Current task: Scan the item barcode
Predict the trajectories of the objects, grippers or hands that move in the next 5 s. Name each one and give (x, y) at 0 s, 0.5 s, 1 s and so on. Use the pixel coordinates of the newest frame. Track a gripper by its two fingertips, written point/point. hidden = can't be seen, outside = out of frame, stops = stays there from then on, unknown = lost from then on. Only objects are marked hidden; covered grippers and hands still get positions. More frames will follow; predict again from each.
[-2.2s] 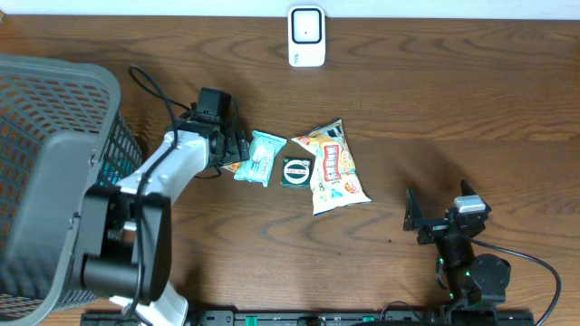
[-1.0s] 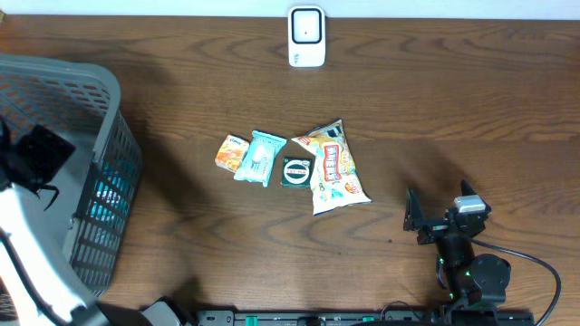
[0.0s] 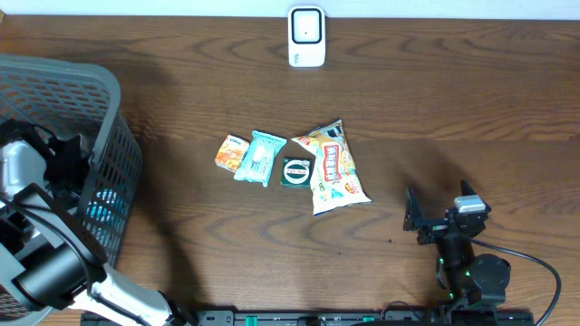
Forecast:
blue mouthwash bottle: (102, 195) (97, 198) (96, 198) (75, 188) (41, 170) (42, 112) (168, 110) (316, 135) (383, 147) (391, 149) (391, 149)
robot's left gripper: (88, 197)/(125, 180) (50, 226)/(92, 202) (68, 224)/(102, 194) (80, 216)/(100, 196) (39, 188)/(62, 166) outside/(23, 86) (249, 58)/(276, 51) (367, 118)/(392, 116) (364, 149)/(391, 146) (353, 84)/(397, 85) (211, 69)/(268, 66)

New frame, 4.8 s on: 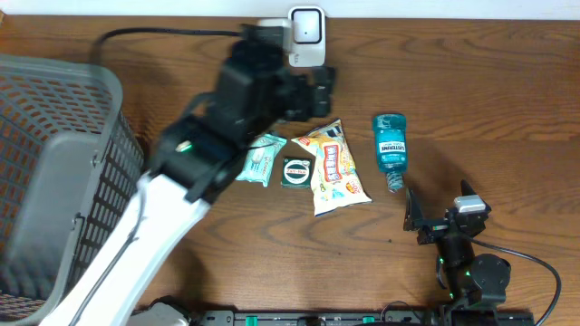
robot's left gripper: (278, 68)/(330, 70) (46, 33)/(123, 17) outside/(56, 23) outside/(30, 149) outside outside outside outside (62, 203)/(125, 203) (137, 186)/(175, 173) (150, 216)/(187, 197)
robot's right gripper: (410, 188)/(459, 181) (410, 188)/(459, 181) (410, 188)/(459, 181) (410, 188)/(459, 181) (410, 188)/(459, 181) (410, 188)/(459, 181) (410, 188)/(459, 181) (410, 188)/(459, 181) (410, 188)/(459, 181) (410, 188)/(458, 181) (407, 186)/(439, 186)

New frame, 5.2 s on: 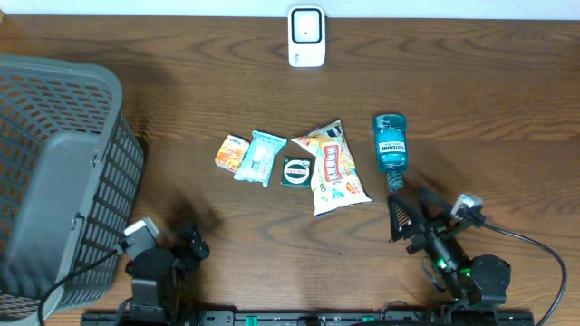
white and yellow snack bag: (333, 168) (333, 168) (333, 168) (333, 168) (333, 168) (336, 168) (342, 169) (318, 180) (315, 176) (327, 160) (330, 134)
robot's right gripper: (390, 197)/(416, 190) (388, 198)/(418, 186) (323, 163)/(369, 155) (301, 171)/(340, 165) (309, 167)/(347, 166) (323, 166)/(357, 165) (347, 174)/(348, 174) (303, 187)/(303, 187) (299, 178)/(299, 178) (320, 155)/(320, 156) (348, 138)/(348, 139)

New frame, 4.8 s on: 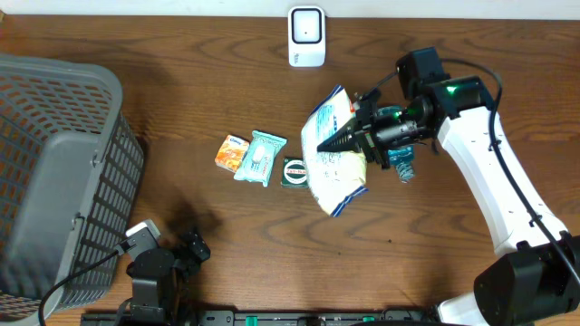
white and yellow snack bag: (333, 151) (324, 109) (314, 67) (304, 25) (393, 33) (483, 41) hidden (576, 187) hidden hidden (576, 187)
robot's right gripper: (323, 149)/(323, 150) (349, 111)/(349, 111) (302, 36)/(303, 36) (298, 4)/(298, 4) (301, 17)/(301, 17) (528, 4)/(529, 4) outside outside (522, 53)/(548, 76) (361, 114)/(402, 102) (379, 141)/(413, 133)

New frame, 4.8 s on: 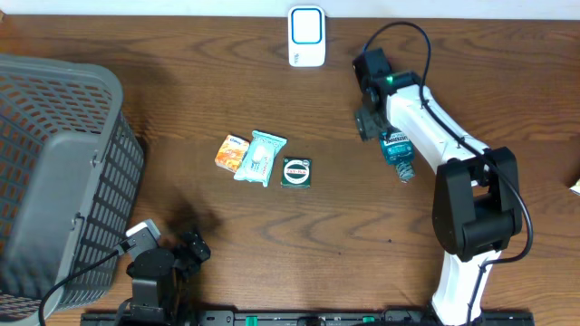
blue mouthwash bottle: (393, 140) (393, 140) (379, 149) (365, 158) (356, 163) (355, 163) (356, 160) (361, 153) (361, 149) (356, 153) (342, 165)
robot's right gripper: (374, 129)/(410, 119) (390, 139)/(409, 135) (361, 159)/(370, 156) (336, 164)/(358, 154) (334, 155)/(360, 144) (338, 167)/(362, 147) (344, 162)/(348, 159) (349, 151)/(356, 147) (347, 148)/(361, 141) (343, 148)/(355, 142) (343, 144)/(344, 143)

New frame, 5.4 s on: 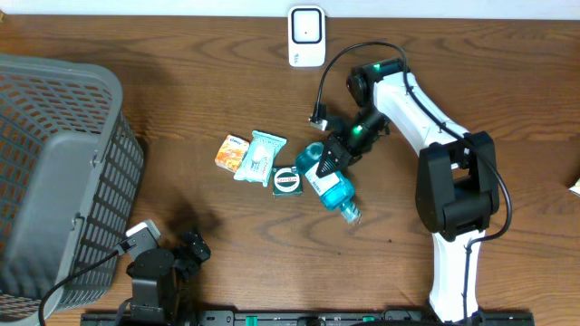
blue mouthwash bottle: (326, 180) (318, 185) (315, 190) (312, 172) (323, 87) hidden (382, 41) (464, 56) hidden hidden hidden
robot's right gripper: (321, 174)/(322, 173) (313, 180)/(314, 179) (308, 184)/(309, 183) (306, 170)/(307, 169) (323, 83)/(326, 81) (317, 26)/(320, 22) (351, 23)/(354, 20) (540, 89)/(543, 89) (539, 112)/(539, 112) (438, 95)/(476, 103) (333, 121)/(372, 125)

